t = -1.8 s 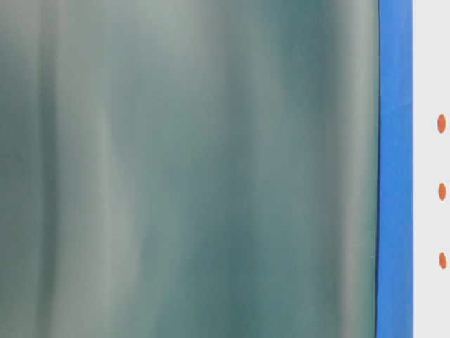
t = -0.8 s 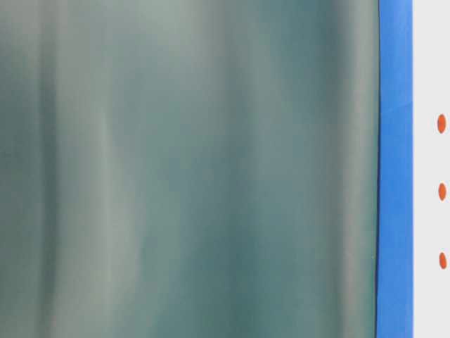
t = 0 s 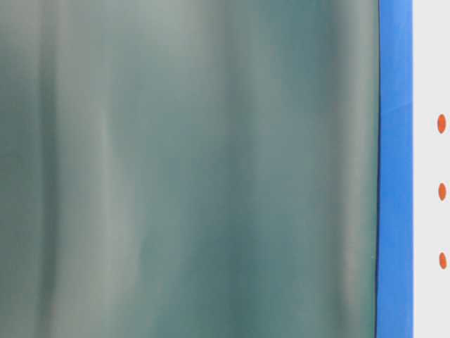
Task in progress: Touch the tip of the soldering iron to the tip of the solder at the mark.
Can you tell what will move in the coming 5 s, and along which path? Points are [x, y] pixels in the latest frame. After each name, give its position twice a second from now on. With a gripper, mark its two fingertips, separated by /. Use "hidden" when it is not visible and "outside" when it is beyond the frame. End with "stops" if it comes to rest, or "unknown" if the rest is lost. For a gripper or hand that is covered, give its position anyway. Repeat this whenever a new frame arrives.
red-handled soldering iron: hidden hidden hidden hidden hidden [339, 39] [339, 55] [342, 68] [358, 71] [363, 90] [384, 130]
yellow solder wire: hidden hidden hidden hidden hidden [350, 311] [377, 310] [407, 308] [440, 303] [442, 303] [443, 303]
right gripper: outside outside outside outside outside [354, 6]/[349, 4] [352, 26]/[349, 23] [356, 41]/[352, 39] [371, 44]/[367, 42] [376, 64]/[371, 61] [398, 107]/[393, 104]

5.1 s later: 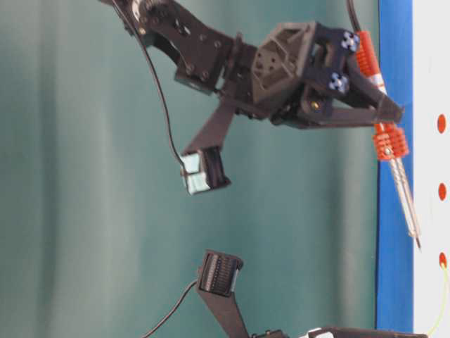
red-handled soldering iron: [389, 138] [405, 142] [409, 144] [409, 144] [410, 144] [410, 144] [410, 144] [410, 144] [410, 144] [403, 141] [367, 124]
yellow solder wire: [444, 303] [445, 305] [445, 305] [444, 303] [445, 303] [445, 303] [445, 304] [437, 309] [389, 316] [356, 322] [356, 323]
right gripper: [402, 115]/[397, 113] [419, 121]/[414, 119] [423, 123]/[418, 121] [423, 123]/[418, 121] [424, 123]/[419, 121] [424, 123]/[419, 121] [424, 123]/[419, 121] [424, 123]/[419, 121] [424, 123]/[419, 121] [417, 120]/[412, 118] [381, 101]/[377, 99]

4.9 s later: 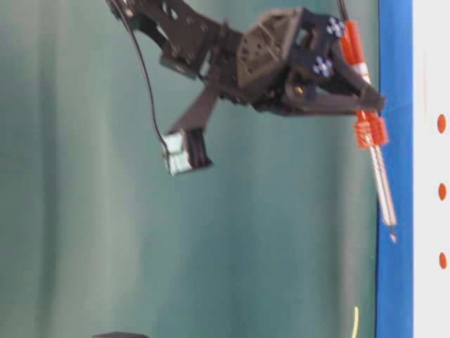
red-handled soldering iron: [370, 127] [354, 111] [355, 103] [356, 96] [357, 88] [384, 79] [409, 78] [416, 74] stops
yellow solder wire: [356, 323] [355, 325] [378, 304] [401, 283] [424, 262] stops
right gripper: [384, 104]/[379, 101] [369, 87]/[364, 85] [370, 80]/[365, 78] [371, 72]/[366, 70] [371, 65]/[367, 63] [398, 56]/[394, 54] [424, 54]/[419, 52] [431, 49]/[426, 48] stops

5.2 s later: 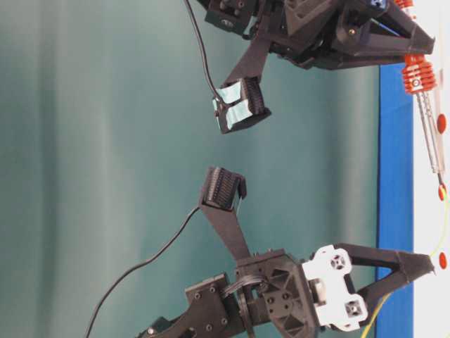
red-handled soldering iron: [418, 73] [416, 75] [416, 75] [414, 72] [391, 45] [379, 22] [384, 13] [388, 5] [391, 1] [399, 5] [409, 9]
yellow solder wire: [425, 263] [422, 263] [363, 290] [343, 301] [346, 302] [352, 288] [360, 262] [369, 236] [375, 224] stops
left gripper: [432, 262]/[434, 269] [429, 262]/[431, 270] [358, 306]/[360, 313] [330, 330]/[332, 335] [331, 335]/[333, 337] [348, 307]/[350, 310] [376, 258]/[378, 263] [403, 210]/[406, 216] [419, 188]/[422, 195] [423, 187]/[426, 195] [424, 188]/[427, 196]
right gripper: [433, 46]/[428, 46] [431, 49]/[426, 49] [431, 50]/[426, 49] [429, 47]/[424, 46] [406, 19]/[401, 18] outside outside outside outside outside outside

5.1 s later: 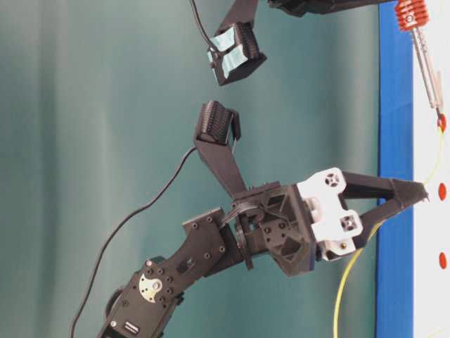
red-handled soldering iron: [411, 10] [411, 11] [411, 11] [411, 11] [411, 11] [411, 11] [411, 11] [399, 9] [383, 6] [367, 4] hidden
yellow solder wire: [379, 225] [380, 225] [381, 225] [381, 225] [381, 225] [381, 225] [351, 247] [339, 262] [338, 272] [337, 282] hidden
left gripper: [425, 189]/[427, 196] [426, 190]/[429, 198] [427, 190]/[430, 198] [427, 190]/[430, 198] [427, 190]/[430, 198] [427, 190]/[430, 198] [369, 234]/[372, 242] [343, 266]/[346, 273] [335, 287]/[338, 294] [327, 308]/[331, 316] outside

